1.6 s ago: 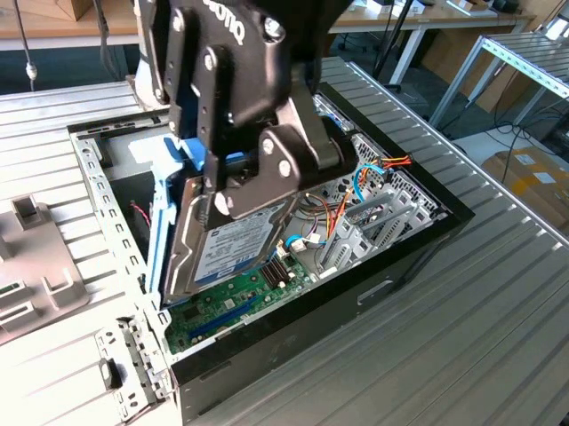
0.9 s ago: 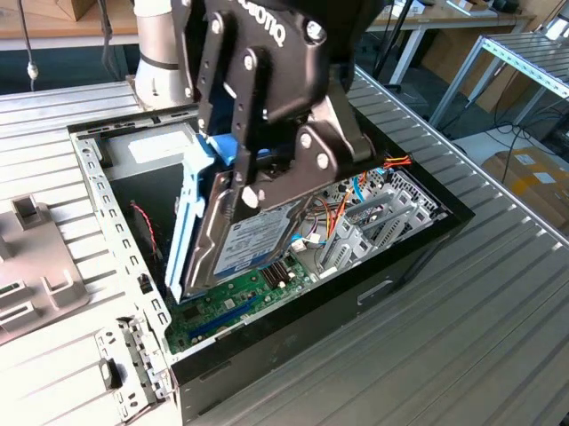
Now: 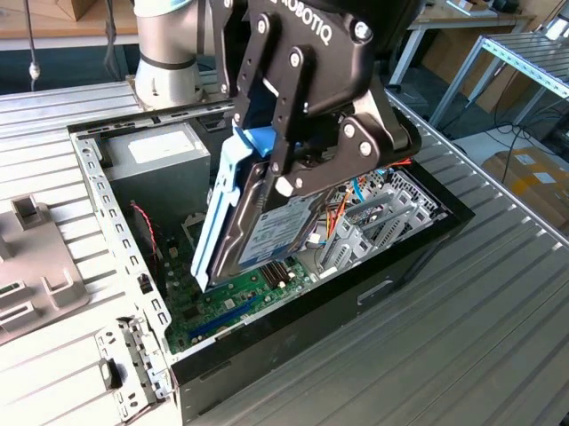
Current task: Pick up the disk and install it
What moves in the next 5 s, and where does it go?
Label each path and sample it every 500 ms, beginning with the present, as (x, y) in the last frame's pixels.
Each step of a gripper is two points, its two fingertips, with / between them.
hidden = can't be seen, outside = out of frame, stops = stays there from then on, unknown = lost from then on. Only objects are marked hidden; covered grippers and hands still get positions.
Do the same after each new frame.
hard disk in blue caddy: (275, 203) (285, 199) (294, 196) (303, 193) (310, 191) (315, 189) (321, 188) (325, 187) (331, 185) (337, 183) (344, 181)
gripper: (253, 173)/(274, 203) (264, 169)/(285, 198) (272, 167)/(294, 195) (279, 165)/(300, 193) (290, 162)/(311, 189) (296, 161)/(318, 187) (301, 159)/(323, 185) (306, 158)/(328, 184) (312, 157)/(333, 182) (318, 155)/(340, 180) (326, 153)/(347, 178)

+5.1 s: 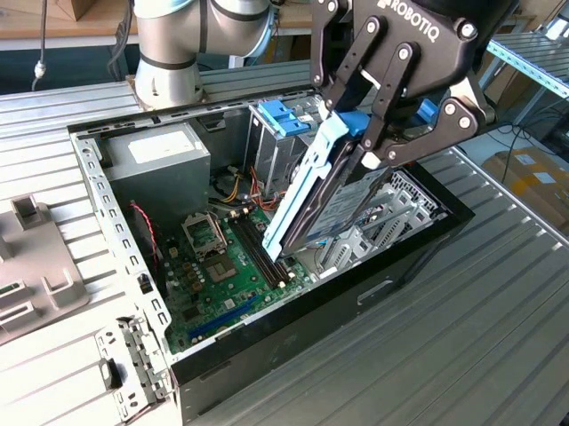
hard disk in blue caddy: (346, 180) (352, 179) (358, 177) (364, 176) (370, 174) (376, 172) (382, 171) (387, 168) (391, 164) (394, 163) (397, 162)
gripper: (328, 153)/(349, 177) (335, 151)/(356, 175) (342, 149)/(363, 173) (347, 148)/(369, 172) (355, 146)/(376, 169) (362, 145)/(383, 167) (372, 142)/(393, 164) (379, 141)/(399, 162) (381, 136)/(402, 158) (382, 135)/(401, 156) (389, 135)/(408, 156)

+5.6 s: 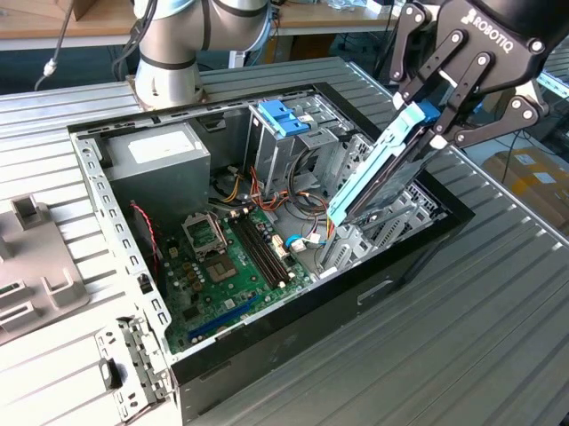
hard disk in blue caddy: (402, 161) (405, 160) (407, 160) (410, 159) (413, 159) (414, 159) (416, 158) (421, 157) (426, 158) (426, 162) (415, 165)
gripper: (395, 134)/(414, 154) (403, 132)/(422, 152) (409, 133)/(427, 152) (410, 133)/(428, 152) (414, 133)/(431, 152) (415, 133)/(433, 152) (417, 133)/(434, 151) (424, 131)/(441, 149) (426, 131)/(443, 148) (429, 136)/(446, 154) (413, 143)/(429, 160)

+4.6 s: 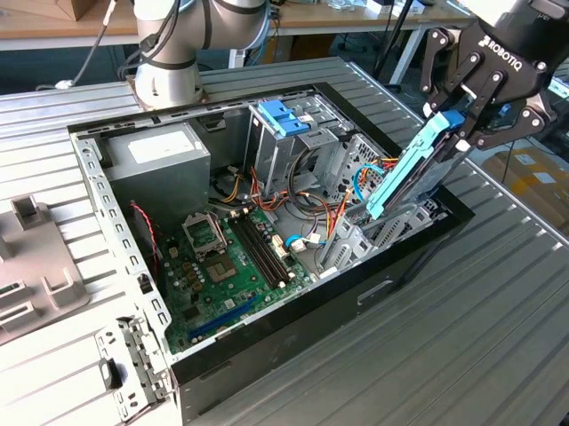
hard disk in blue caddy: (424, 162) (413, 166) (408, 167) (405, 166) (403, 167) (402, 168) (400, 169) (399, 171) (398, 173) stops
gripper: (428, 137)/(445, 154) (412, 143)/(429, 161) (410, 143)/(426, 160) (407, 142)/(423, 160) (405, 142)/(421, 159) (402, 144)/(418, 161) (401, 147)/(417, 164) (402, 149)/(418, 166) (401, 151)/(417, 168) (399, 155)/(414, 172) (398, 157)/(413, 174)

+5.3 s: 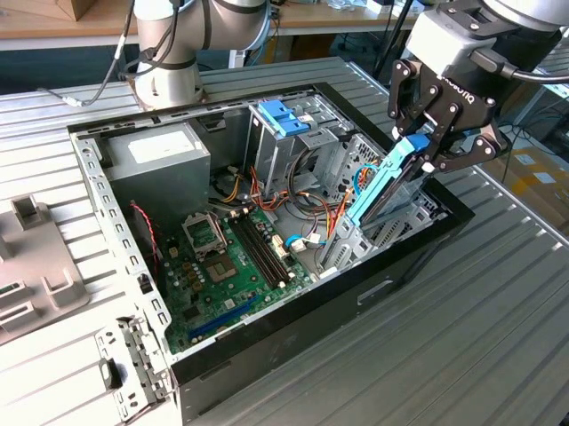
hard disk in blue caddy: (397, 177) (397, 177) (385, 196) (365, 227) stops
gripper: (397, 157)/(413, 174) (397, 158)/(413, 175) (397, 158)/(413, 175) (395, 155)/(415, 177) (395, 156)/(414, 178) (392, 161)/(411, 183) (390, 170)/(404, 187) (393, 183)/(394, 184) (394, 187)/(394, 187) (407, 183)/(408, 183) (416, 180)/(416, 180)

